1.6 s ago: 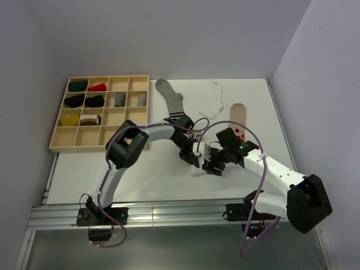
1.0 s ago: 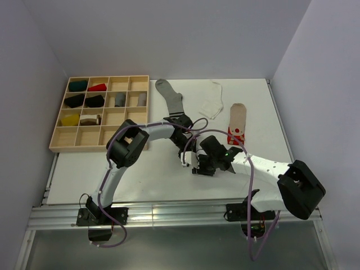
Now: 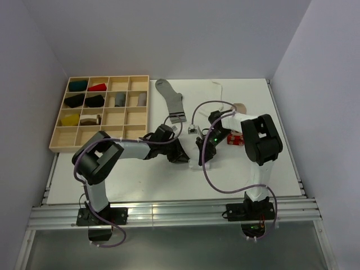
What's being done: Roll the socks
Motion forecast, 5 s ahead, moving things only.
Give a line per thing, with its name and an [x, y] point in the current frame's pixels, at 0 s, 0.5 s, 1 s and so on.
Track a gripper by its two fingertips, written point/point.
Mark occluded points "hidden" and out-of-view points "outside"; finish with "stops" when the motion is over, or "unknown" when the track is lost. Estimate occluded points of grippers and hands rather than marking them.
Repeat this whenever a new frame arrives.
rolled white sock: [200, 161] [201, 162] [203, 163] [204, 163] [206, 163] [207, 162] [209, 162] [210, 161] stops
robot's left gripper: [190, 160]/[190, 160] [186, 154]/[190, 154] [192, 155]/[196, 159] [196, 159]/[200, 164] [201, 161]/[202, 161] [202, 161]/[202, 161] [203, 161]/[204, 161] [204, 161]/[204, 161] stops
robot's right gripper: [200, 164]/[200, 163] [202, 164]/[202, 163] [202, 163]/[202, 163] [202, 164]/[202, 163] [203, 164]/[205, 163] [204, 162]/[206, 159] [206, 157]/[208, 153] [213, 149]/[215, 146] [220, 154]/[220, 154] [217, 157]/[217, 156] [216, 154]/[217, 154]

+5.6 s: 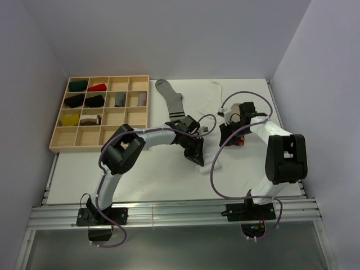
robot's left gripper: [203, 165]/[203, 165] [203, 166]/[203, 166] [203, 167]/[203, 167] [203, 167]/[204, 167] [204, 167]/[204, 167] [203, 167]/[203, 167] [198, 161]/[198, 161] [185, 151]/[188, 150] [181, 155]/[186, 157] [197, 164]/[201, 173] [203, 165]/[205, 174]
robot's right gripper: [220, 145]/[221, 144] [223, 155]/[227, 148] [216, 172]/[217, 158] [213, 175]/[212, 160] [210, 173]/[209, 161] [210, 171]/[210, 166] [206, 168]/[207, 164] stops

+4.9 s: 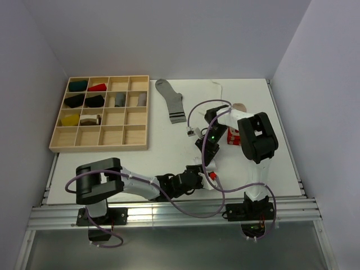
rolled white sock: [205, 164] [206, 164] [209, 163] hidden hidden hidden hidden hidden hidden [214, 164] [214, 163]
robot's left gripper: [202, 165]/[205, 174] [202, 162]/[204, 172] [205, 162]/[207, 170] [208, 163]/[209, 167] [211, 164]/[211, 167] [209, 159]/[211, 171] [206, 155]/[209, 166] [208, 159]/[209, 166] [209, 158]/[210, 165] [208, 159]/[209, 165] [204, 162]/[205, 167]
robot's right gripper: [206, 165]/[207, 164] [206, 165]/[207, 164] [207, 165]/[209, 164] [210, 165]/[211, 164] [212, 165]/[215, 163] [212, 164]/[214, 163] [212, 164]/[213, 163] [212, 164]/[214, 163] [212, 155]/[216, 152] [223, 140]/[228, 138] [227, 142]/[232, 139]

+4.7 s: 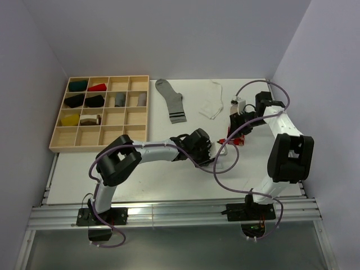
robot's left gripper: [207, 160]/[207, 165] [203, 162]/[205, 166] [203, 161]/[205, 165] [203, 162]/[205, 165] [203, 162]/[205, 165] [204, 162]/[205, 165] [203, 162]/[205, 165] [203, 162]/[204, 165] [203, 161]/[204, 164] [201, 160]/[203, 162] [197, 155]/[199, 156]
robot's right gripper: [227, 138]/[232, 135] [228, 146]/[233, 141] [227, 163]/[231, 152] [218, 170]/[220, 157] [214, 169]/[215, 157] [210, 168]/[211, 156] [210, 167]/[211, 158] [210, 164]/[210, 160] [209, 164]/[209, 159] [209, 163]/[209, 158] [206, 159]/[206, 154]

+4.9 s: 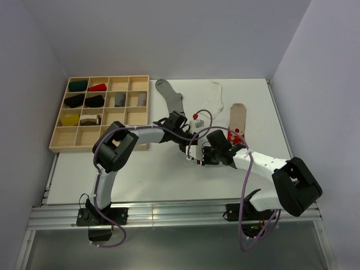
rolled white sock: hidden hidden hidden hidden [201, 158] [198, 154] [192, 143] hidden hidden hidden hidden
robot's left gripper: [198, 156]/[200, 157] [196, 154]/[198, 155] [194, 151]/[197, 153] [181, 138]/[185, 139] [167, 111]/[173, 113] [149, 102]/[156, 103] [140, 102]/[147, 103] [132, 101]/[139, 102] [130, 103]/[137, 104] [110, 96]/[118, 95] [106, 95]/[114, 94]
robot's right gripper: [206, 160]/[206, 155] [205, 158]/[205, 153] [208, 160]/[208, 155] [208, 160]/[208, 155] [206, 159]/[206, 154] [203, 157]/[204, 153] [193, 134]/[195, 129] [166, 112]/[168, 107] [149, 112]/[150, 107] [143, 110]/[144, 106] [138, 115]/[139, 111]

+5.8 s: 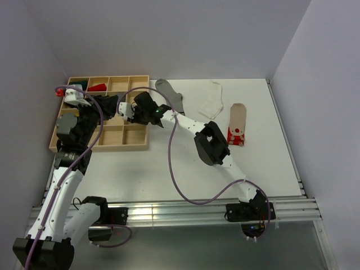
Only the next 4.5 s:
robot's left gripper: [109, 96]/[116, 95] [110, 96]/[117, 95] [112, 97]/[119, 96] [112, 97]/[119, 96] [112, 97]/[120, 96] [113, 97]/[120, 97] [113, 98]/[120, 97] [113, 98]/[120, 97] [115, 99]/[122, 98] [118, 99]/[125, 98]
robot's right gripper: [137, 120]/[138, 116] [136, 120]/[137, 116] [137, 123]/[137, 119] [137, 123]/[138, 119] [137, 124]/[138, 118] [136, 124]/[136, 115] [134, 124]/[135, 115] [133, 120]/[134, 110] [174, 97]/[180, 90] [234, 121]/[237, 120]

